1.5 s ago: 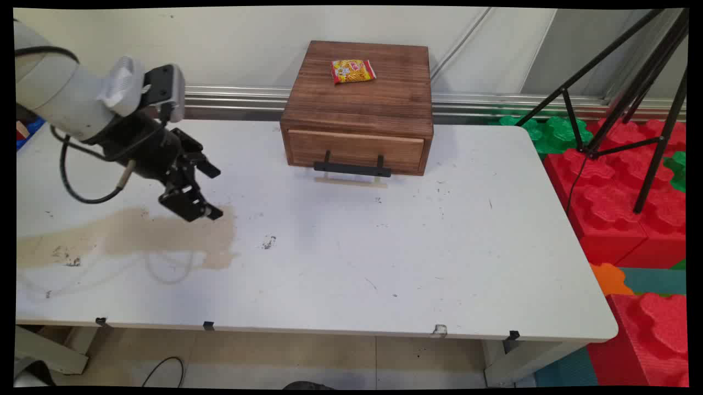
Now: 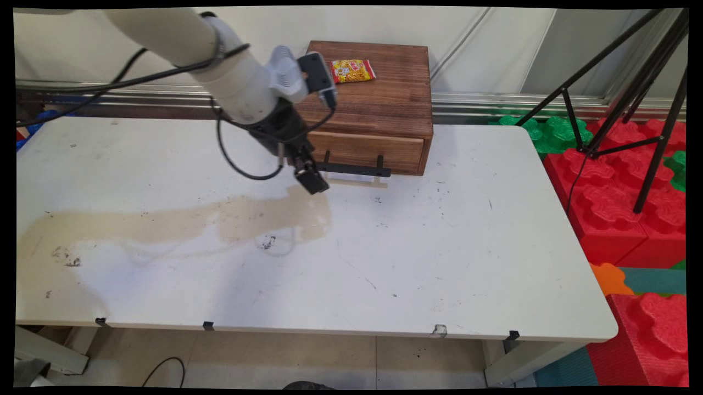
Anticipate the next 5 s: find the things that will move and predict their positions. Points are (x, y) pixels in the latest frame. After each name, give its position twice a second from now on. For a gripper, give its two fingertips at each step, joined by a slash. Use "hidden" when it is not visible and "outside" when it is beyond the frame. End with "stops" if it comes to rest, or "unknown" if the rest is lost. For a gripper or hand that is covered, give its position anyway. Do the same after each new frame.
wooden drawer with black handle: (358, 124) (358, 124) (358, 124) (358, 124) (358, 127) (357, 133) (356, 143) (355, 151) (354, 161) (353, 171) (351, 182)
black robot gripper: (310, 159)/(320, 190) (338, 156)/(347, 185) (349, 158)/(358, 186) (351, 165)/(358, 194) (351, 174)/(358, 206) (351, 183)/(358, 218) (348, 196)/(354, 233) (344, 207)/(349, 247) (340, 221)/(345, 263) (336, 235)/(340, 279) (330, 251)/(332, 298)

